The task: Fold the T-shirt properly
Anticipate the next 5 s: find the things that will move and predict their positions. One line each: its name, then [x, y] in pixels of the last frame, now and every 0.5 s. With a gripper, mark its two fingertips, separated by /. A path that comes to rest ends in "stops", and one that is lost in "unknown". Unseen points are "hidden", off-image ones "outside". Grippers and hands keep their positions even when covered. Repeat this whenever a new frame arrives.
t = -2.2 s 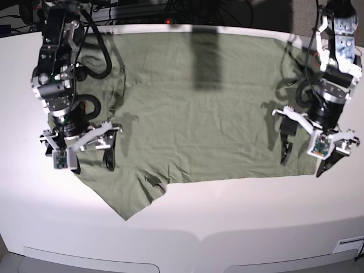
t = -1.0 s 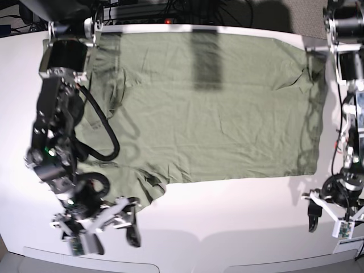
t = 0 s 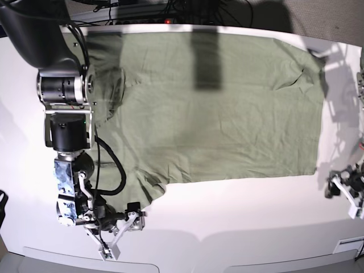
robot's left gripper: [345, 199]/[327, 197] [331, 167]/[313, 163] [318, 162]/[301, 161] [301, 164]/[285, 165] [300, 166]/[283, 165] [301, 167]/[284, 167] [299, 175]/[299, 175] stops
robot's right gripper: [145, 226]/[122, 232] [147, 223]/[124, 228] [151, 227]/[128, 232] [154, 220]/[131, 227] [149, 209]/[127, 216] [144, 212]/[122, 217] [144, 212]/[122, 217] [123, 205]/[100, 211] [78, 169]/[57, 171] [82, 162]/[63, 160] [104, 167]/[86, 166]

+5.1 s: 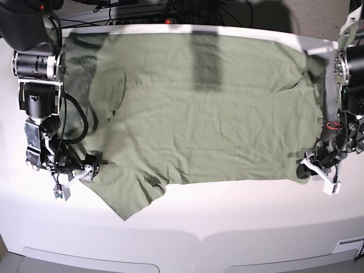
olive green T-shirt: [180, 113] [180, 112] [180, 112] [178, 107] [176, 102] [177, 101] [173, 92] [168, 86] [164, 78] [161, 73] [159, 72]
robot's left gripper: [298, 175]/[298, 175] [297, 173]/[297, 173] [298, 172]/[297, 172] [297, 161]/[297, 161] [305, 161]/[304, 161] [320, 157]/[320, 157] [312, 142]/[311, 141] [307, 125]/[307, 125] [305, 107]/[304, 107] [304, 104]/[304, 103] [312, 105]/[305, 101]
robot's right gripper: [105, 167]/[87, 166] [97, 163]/[96, 163] [95, 165]/[94, 165] [84, 163]/[83, 163] [75, 154]/[74, 154] [79, 164]/[78, 164] [61, 138]/[60, 139] [57, 125]/[56, 126] [58, 104]/[57, 105] [51, 94]/[50, 94] [56, 80]/[39, 89]

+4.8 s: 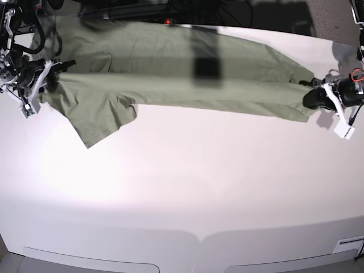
olive green T-shirt: [159, 72] [159, 72] [159, 72] [159, 72] [161, 83] [162, 97] [162, 97] [162, 97] [162, 97] [162, 97] [168, 93]
robot's left gripper: [306, 104]/[305, 103] [318, 104]/[311, 100] [337, 142]/[328, 141] [287, 106]/[278, 105] [288, 102]/[280, 101] [283, 133]/[276, 134] [284, 133]/[278, 134] [284, 133]/[277, 134] [284, 132]/[278, 134] [284, 132]/[278, 134] [305, 139]/[298, 139]
robot's right gripper: [52, 88]/[46, 91] [53, 78]/[36, 87] [43, 139]/[23, 141] [80, 116]/[61, 119] [93, 105]/[76, 105] [102, 139]/[85, 139] [100, 157]/[83, 162] [97, 150]/[80, 153] [108, 141]/[93, 147] [99, 141]/[99, 141] [108, 138]/[107, 138]

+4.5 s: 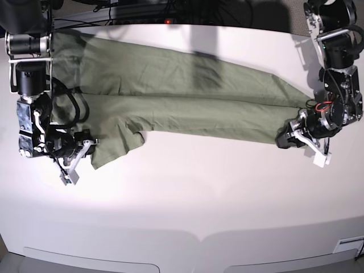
olive green T-shirt: [162, 97] [168, 93] [173, 90] [173, 89] [173, 89] [178, 93] [183, 98] [177, 127] stops
robot's left gripper: [284, 132]/[278, 134] [305, 139]/[298, 139] [304, 141]/[296, 142] [304, 142]/[296, 142] [303, 139]/[296, 140] [300, 128]/[293, 128] [292, 121]/[284, 121] [301, 136]/[292, 136] [310, 151]/[302, 151] [325, 156]/[311, 157] [330, 158]/[310, 159]
robot's right gripper: [99, 141]/[99, 141] [108, 138]/[107, 138] [118, 103]/[118, 103] [90, 65]/[89, 66] [95, 54]/[87, 65] [100, 71]/[87, 82] [106, 87]/[95, 91] [103, 124]/[92, 126] [100, 132]/[89, 132] [98, 167]/[85, 172] [73, 178]/[60, 181]

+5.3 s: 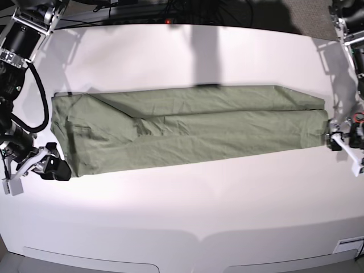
robot's left gripper: [346, 143]/[326, 143] [349, 146]/[330, 148] [351, 152]/[335, 153] [350, 158]/[334, 159] [344, 160]/[329, 159] [336, 153]/[322, 151] [346, 129]/[329, 125] [321, 119]/[308, 122] [328, 119]/[315, 122] [326, 135]/[315, 139] [333, 142]/[325, 146]
robot's right gripper: [67, 180]/[55, 182] [69, 182]/[57, 185] [105, 182]/[93, 184] [132, 186]/[117, 191] [144, 189]/[133, 194] [162, 134]/[151, 141] [145, 117]/[134, 122] [143, 132]/[130, 142] stops

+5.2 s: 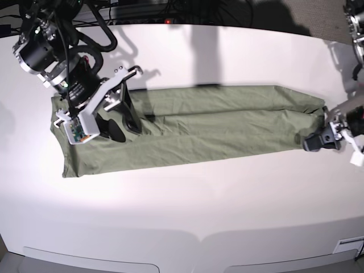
olive green T-shirt: [179, 127] [180, 127] [180, 127] [180, 127] [180, 127] [179, 128] [175, 130] [167, 130] [157, 130] [154, 130] [154, 130]
robot's left gripper: [313, 141]/[306, 145] [308, 118]/[297, 121] [326, 145]/[318, 149] [330, 128]/[316, 130] [315, 114]/[304, 117] [310, 119]/[308, 119] [293, 135]/[292, 136] [226, 136]/[225, 136] [212, 138]/[208, 140] [192, 147]/[189, 149] [215, 172]/[210, 173]
robot's right gripper: [143, 130]/[130, 140] [141, 130]/[128, 140] [141, 132]/[128, 141] [141, 131]/[127, 141] [141, 131]/[127, 141] [141, 131]/[127, 141] [142, 131]/[129, 141] [142, 132]/[129, 142] [142, 133]/[129, 143] [142, 136]/[129, 146] [62, 154]/[48, 157]

